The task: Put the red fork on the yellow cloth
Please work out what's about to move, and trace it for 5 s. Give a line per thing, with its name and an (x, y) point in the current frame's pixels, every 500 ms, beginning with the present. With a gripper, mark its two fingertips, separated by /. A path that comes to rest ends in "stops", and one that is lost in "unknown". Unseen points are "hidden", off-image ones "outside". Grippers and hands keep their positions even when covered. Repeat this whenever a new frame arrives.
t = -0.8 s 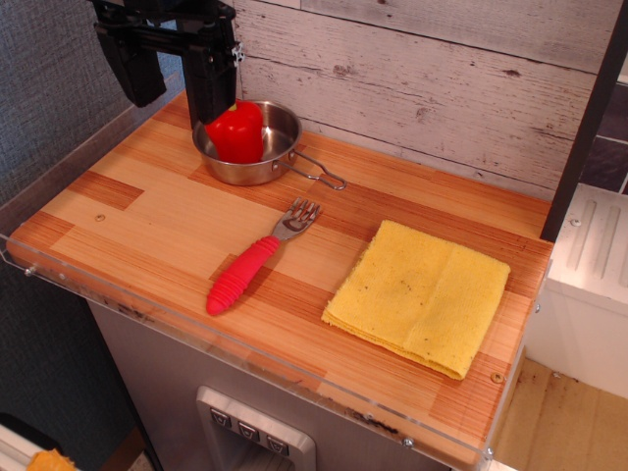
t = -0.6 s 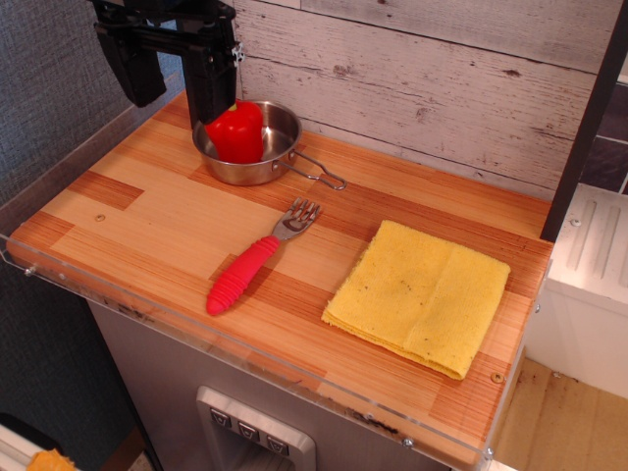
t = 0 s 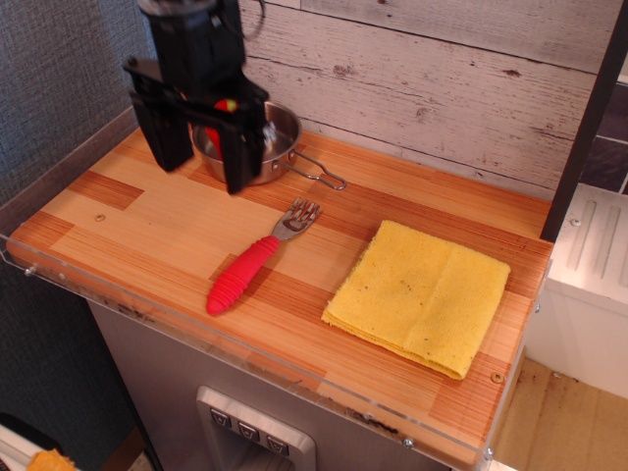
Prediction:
red-handled fork: (261, 256) (260, 256) (256, 255) (252, 253) (285, 202) (333, 164) (384, 216) (398, 245) (412, 274) (418, 290) (418, 298)
black robot gripper: (174, 168)/(238, 190) (206, 223)/(266, 249) (212, 243)/(260, 263) (219, 263)/(254, 278) (252, 218)/(286, 232) (299, 181)/(336, 195) (350, 228)/(391, 246) (365, 260)/(406, 278) (381, 292)/(420, 309) (377, 247)/(433, 270) (362, 152)/(444, 183)

